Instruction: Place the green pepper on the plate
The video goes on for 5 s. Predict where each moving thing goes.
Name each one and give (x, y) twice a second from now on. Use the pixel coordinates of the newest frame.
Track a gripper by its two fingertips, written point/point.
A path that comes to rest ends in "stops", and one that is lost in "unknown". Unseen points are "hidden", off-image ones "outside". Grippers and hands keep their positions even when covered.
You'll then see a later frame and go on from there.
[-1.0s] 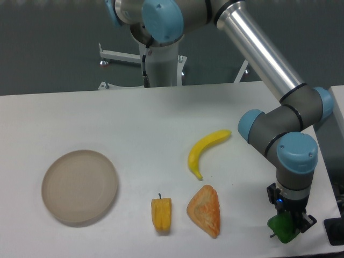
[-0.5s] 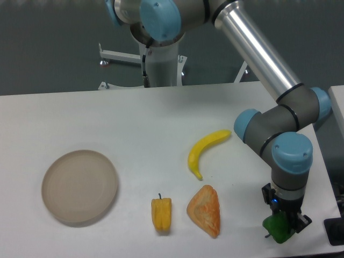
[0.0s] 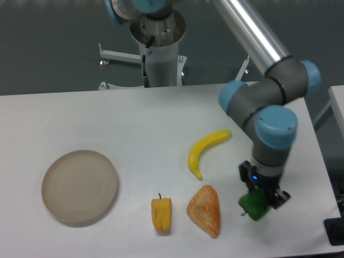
green pepper: (254, 204) (197, 181) (133, 171) (97, 177) (87, 182) (84, 183) (83, 183) (84, 182) stops
gripper: (266, 205)/(257, 197) (204, 178)/(195, 172) (138, 164)/(128, 160) (104, 171)/(94, 168) (93, 178)/(83, 175) (91, 178)/(81, 175) (90, 179)/(80, 175) (93, 179)/(76, 173) (96, 177)/(71, 168) (137, 170)/(111, 158) (200, 171)/(175, 156)

